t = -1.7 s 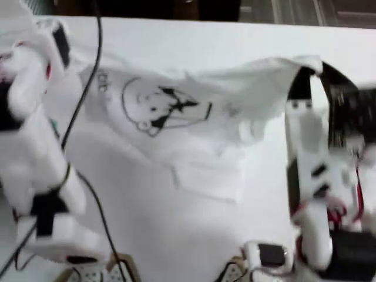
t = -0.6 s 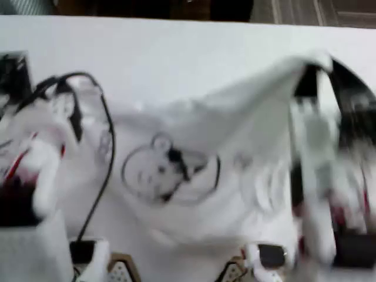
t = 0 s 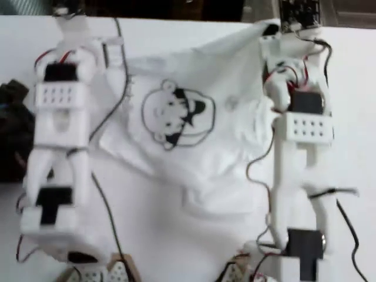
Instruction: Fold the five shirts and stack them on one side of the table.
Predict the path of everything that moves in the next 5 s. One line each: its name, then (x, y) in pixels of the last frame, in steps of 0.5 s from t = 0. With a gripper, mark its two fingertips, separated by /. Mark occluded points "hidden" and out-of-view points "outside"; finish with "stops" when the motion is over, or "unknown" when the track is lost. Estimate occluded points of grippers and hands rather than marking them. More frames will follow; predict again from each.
white T-shirt with cartoon print: (191, 122) (191, 126) (191, 131) stops
left gripper: (101, 58)/(95, 58) (103, 70)/(97, 70) (105, 82)/(98, 82) (111, 90)/(97, 89) (116, 90)/(94, 89) (122, 100)/(102, 88) (128, 95)/(105, 87) (128, 94)/(104, 86) (130, 96)/(107, 86) (130, 100)/(109, 88) (131, 104)/(111, 92)
right gripper: (273, 25)/(281, 23) (265, 41)/(272, 40) (258, 58)/(264, 57) (256, 61)/(262, 60) stops

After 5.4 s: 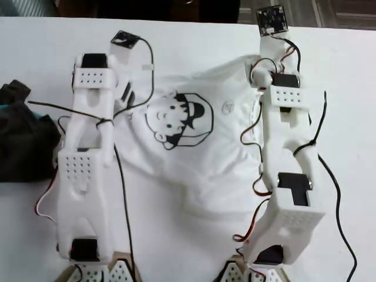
white T-shirt with cartoon print: (192, 132) (192, 131) (193, 123) (192, 125) (192, 152) (192, 156) (192, 203) (149, 222) (150, 216) (150, 215) (157, 193)
left gripper: (132, 103)/(114, 93) (119, 93)/(113, 90) (102, 67)/(95, 66) (71, 50)/(63, 51) (39, 73)/(30, 73) (21, 104)/(15, 106) (56, 140)/(50, 143) (47, 149)/(41, 154) (61, 116)/(55, 119) (60, 110)/(54, 112) (63, 110)/(57, 112)
right gripper: (256, 62)/(262, 61) (259, 59)/(265, 58) (282, 39)/(291, 38) (320, 33)/(335, 32) (348, 77)/(363, 77) (365, 132)/(375, 130) (375, 228)/(375, 241) (370, 139)/(375, 140) (185, 173)/(203, 160) (185, 191)/(196, 182) (198, 170)/(206, 164)

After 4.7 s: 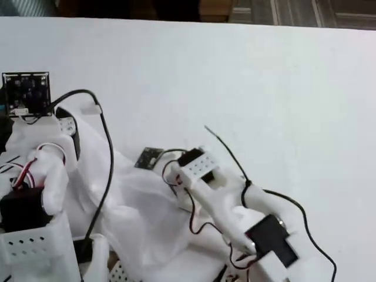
white T-shirt with cartoon print: (150, 215) (161, 178) (172, 140) (175, 133) (175, 132) (176, 132) (176, 132) (176, 132) (175, 130) (174, 125) (180, 121)
left gripper: (60, 107)/(54, 110) (65, 111)/(59, 113) (71, 114)/(65, 116) (73, 114)/(67, 116) (74, 114)/(68, 115) (74, 113)/(68, 115) (74, 113)/(68, 115) (74, 113)/(68, 115) (75, 114)/(69, 116) (72, 109)/(66, 111) (60, 96)/(53, 97)
right gripper: (184, 197)/(194, 191) (207, 151)/(215, 147) (229, 106)/(236, 102) (211, 129)/(221, 122) (182, 169)/(198, 157) (175, 188)/(193, 176) (168, 191)/(182, 179) (176, 187)/(182, 182) (195, 168)/(201, 164) (233, 119)/(239, 115) (288, 76)/(298, 69)

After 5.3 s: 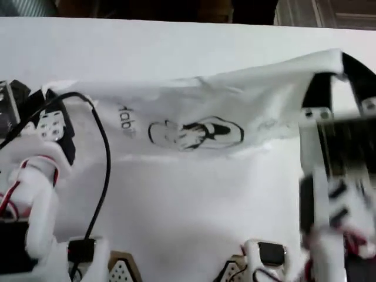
white T-shirt with cartoon print: (188, 116) (189, 158) (190, 188) (189, 169) (189, 150) (188, 141) (188, 146) (188, 151) (189, 154) stops
left gripper: (49, 89)/(42, 90) (46, 109)/(38, 111) (47, 121)/(40, 125) (70, 108)/(63, 110) (92, 94)/(86, 95) (105, 93)/(99, 93) (105, 111)/(99, 110) (104, 129)/(99, 127) (104, 153)/(99, 151) (104, 174)/(98, 171) (105, 175)/(96, 171)
right gripper: (327, 65)/(342, 55) (338, 125)/(357, 118) (341, 167)/(361, 162) (306, 135)/(321, 132) (271, 104)/(281, 101) (250, 95)/(256, 92) (250, 118)/(256, 115) (249, 141)/(255, 138) (254, 160)/(260, 156) (260, 175)/(266, 172) (261, 184)/(270, 179)

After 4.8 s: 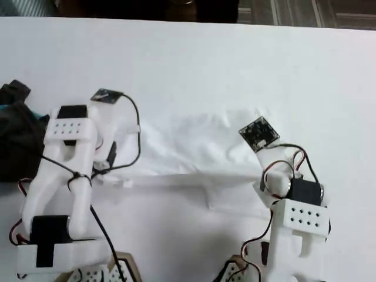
white T-shirt with cartoon print: (189, 157) (189, 157) (189, 157) (189, 157) (189, 156) (190, 147) stops
left gripper: (102, 173)/(97, 170) (108, 177)/(96, 172) (107, 148)/(89, 141) (120, 130)/(102, 126) (117, 123)/(105, 120) (114, 112)/(108, 110) (115, 106)/(98, 102) (116, 145)/(99, 142) (112, 159)/(95, 157) stops
right gripper: (264, 179)/(270, 176) (256, 192)/(270, 184) (262, 162)/(281, 155) (246, 136)/(266, 129) (243, 120)/(256, 115) (256, 107)/(261, 105) (264, 87)/(283, 81) (241, 98)/(262, 90) (234, 167)/(253, 159) (217, 192)/(235, 180) (217, 195)/(234, 184)

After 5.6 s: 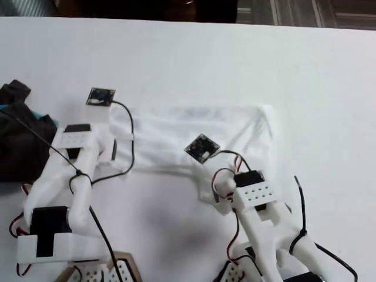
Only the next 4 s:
right gripper: (216, 199)/(233, 188) (215, 197)/(231, 186) (214, 195)/(229, 184) (214, 192)/(228, 182) (214, 193)/(227, 183) (211, 199)/(224, 188) (208, 206)/(220, 193) (208, 202)/(215, 195) (218, 194)/(224, 189)

